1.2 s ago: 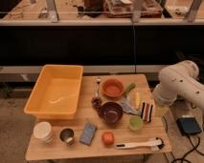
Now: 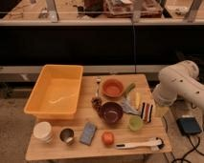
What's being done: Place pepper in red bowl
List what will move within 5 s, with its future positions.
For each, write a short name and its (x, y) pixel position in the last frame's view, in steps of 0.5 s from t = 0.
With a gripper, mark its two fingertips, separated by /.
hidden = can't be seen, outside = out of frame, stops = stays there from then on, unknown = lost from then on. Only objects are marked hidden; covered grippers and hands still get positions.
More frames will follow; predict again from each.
robot's right gripper: (157, 116)/(152, 97) (157, 116)/(152, 97) (157, 116)/(152, 97) (155, 101)/(147, 83) (144, 81)/(135, 66) (143, 80)/(133, 65) (141, 82)/(131, 68) (140, 88)/(130, 76) (139, 84)/(129, 74) (137, 88)/(127, 78) (137, 90)/(127, 80)

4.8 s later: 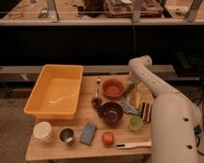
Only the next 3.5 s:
green pepper: (129, 90) (129, 90) (128, 90) (131, 85) (130, 78) (117, 78) (111, 81) (112, 83)
robot's right gripper: (137, 90)/(127, 80) (135, 90)/(127, 83) (131, 88)/(130, 87) (134, 82)/(134, 81) (135, 72)/(134, 71) (119, 73)/(118, 73) (115, 81)/(109, 74) (121, 85)/(108, 72)

